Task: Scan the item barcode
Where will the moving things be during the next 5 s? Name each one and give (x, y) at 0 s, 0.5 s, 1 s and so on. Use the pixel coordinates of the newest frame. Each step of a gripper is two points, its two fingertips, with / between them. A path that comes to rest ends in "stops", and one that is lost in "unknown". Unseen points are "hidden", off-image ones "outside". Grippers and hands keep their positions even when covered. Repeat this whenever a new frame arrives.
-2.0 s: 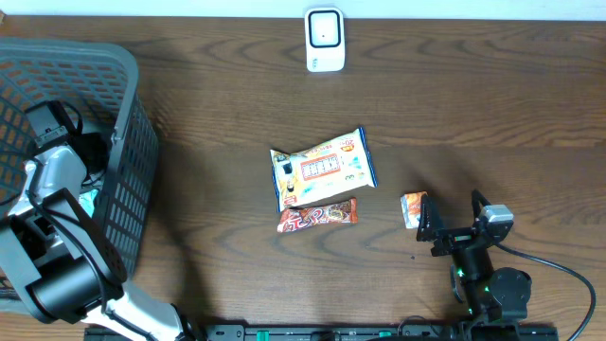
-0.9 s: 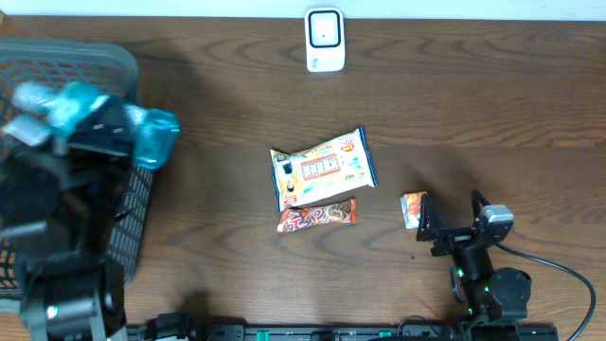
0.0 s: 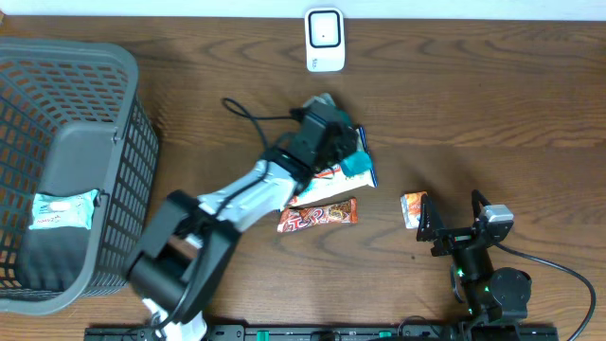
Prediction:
teal mouthwash bottle: (341, 140) (353, 162) (357, 174) stops
small pale teal packet: (64, 210) (64, 210) (64, 210) (64, 210) hidden hidden (64, 210) hidden hidden hidden (30, 216)
robot's left gripper: (349, 140)/(357, 134) (360, 170)/(377, 162) (341, 174)/(376, 162) (279, 137)/(329, 130) (137, 113)/(190, 82) (19, 173)/(56, 117) (48, 224)/(57, 172) (76, 236)/(88, 192) (69, 242)/(82, 201) (64, 235)/(74, 193) (69, 221)/(70, 218)

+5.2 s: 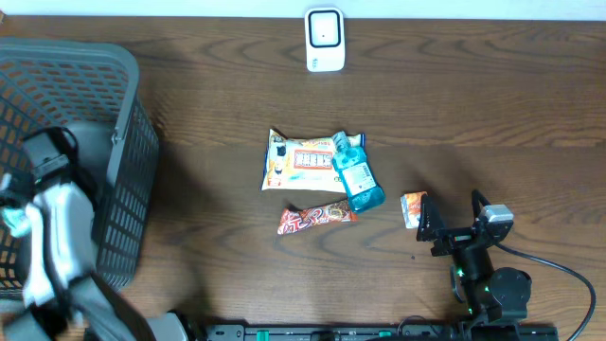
small pale teal packet: (30, 216) (27, 113) (164, 114) hidden hidden (231, 165) stops
robot's left gripper: (62, 212)/(63, 208) (45, 108)/(47, 105) (199, 134)/(202, 132) (226, 148)/(229, 147) (234, 167)/(237, 166) (239, 169)/(242, 168) (218, 183)/(258, 172) (197, 145)/(242, 130) (91, 157)/(147, 138) (63, 220)/(117, 191) (35, 271)/(84, 246)

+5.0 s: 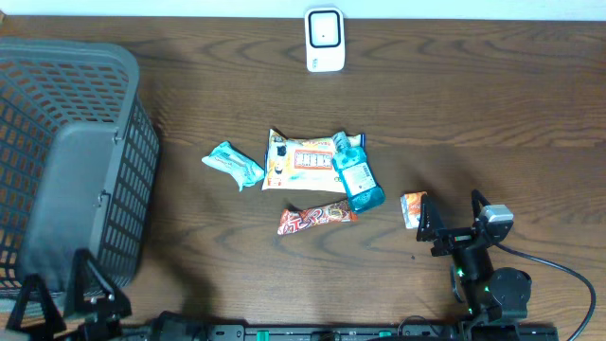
robot's left gripper: (35, 271)/(84, 246) (25, 302)/(73, 268) (79, 257)/(140, 249) (157, 238)/(211, 246) (168, 252)/(219, 257) (169, 259)/(220, 263) stops
robot's right gripper: (425, 195)/(471, 191) (425, 195)/(471, 191) (425, 195)/(471, 191) (425, 195)/(471, 191) (425, 195)/(471, 191) (425, 195)/(471, 191) (425, 195)/(471, 191) (426, 194)/(472, 189) (408, 211)/(448, 188) (409, 167)/(453, 165) (370, 165)/(413, 163)

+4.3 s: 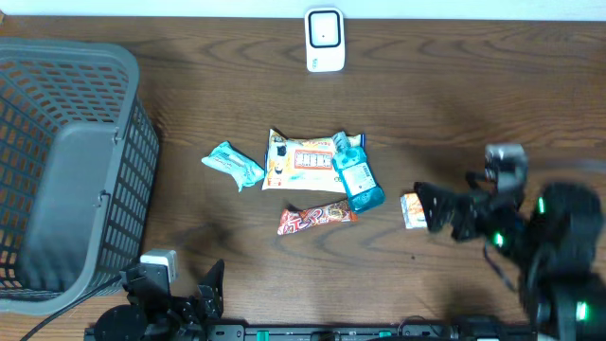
teal mouthwash bottle: (357, 174) (357, 174) (357, 174) (357, 174) (360, 172) (362, 170) (359, 174) (356, 177) (353, 177) (343, 169) (332, 165)
large cream wipes pack with blue edges: (313, 162) (313, 162) (313, 162) (314, 162) (314, 163) (315, 164) (312, 171) (308, 178) (305, 184) stops
robot's right gripper: (417, 183)/(463, 174) (385, 162)/(423, 162) (367, 161)/(415, 160) (348, 158)/(395, 156) (340, 183)/(380, 173) (352, 183)/(382, 173) (360, 177)/(375, 171) (358, 182)/(367, 179) (348, 189)/(358, 187) (336, 184)/(346, 182) (320, 178)/(327, 174)

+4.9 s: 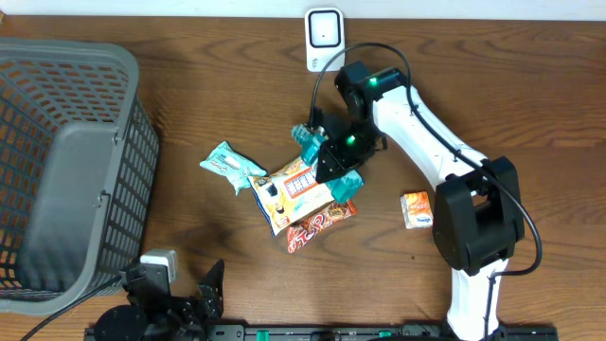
teal mouthwash bottle: (329, 165) (342, 168) (355, 171) (365, 173) (365, 173) (365, 173) (365, 173) (367, 174) (375, 177) (393, 188) (383, 206)
robot's right gripper: (321, 181)/(328, 178) (347, 170)/(357, 168) (360, 176)/(370, 179) (341, 165)/(374, 174) (331, 144)/(375, 156) (362, 143)/(401, 157) (364, 138)/(399, 156) (362, 151)/(385, 163) (372, 162)/(382, 168) (419, 192)/(426, 204) (392, 212)/(396, 224)

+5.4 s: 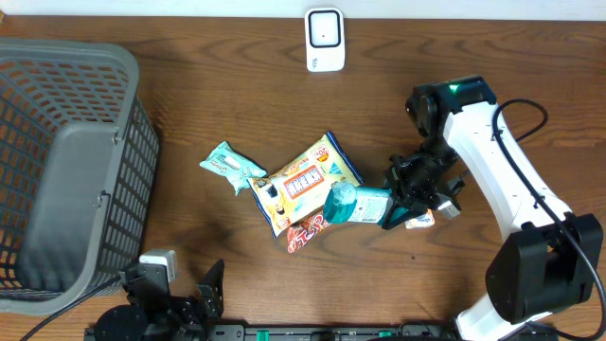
teal mouthwash bottle: (369, 206) (377, 212) (362, 129) (331, 79) (318, 42) (319, 32) (400, 52) (506, 78) hidden (601, 199) (601, 199)
robot's right gripper: (381, 212)/(384, 224) (380, 210)/(389, 222) (362, 102)/(371, 111) (324, 33)/(332, 38) (325, 27)/(330, 32) (328, 5)/(333, 12) (350, 15)/(358, 21) (552, 60)/(566, 68) (603, 144)/outside outside (414, 126)/(464, 141)

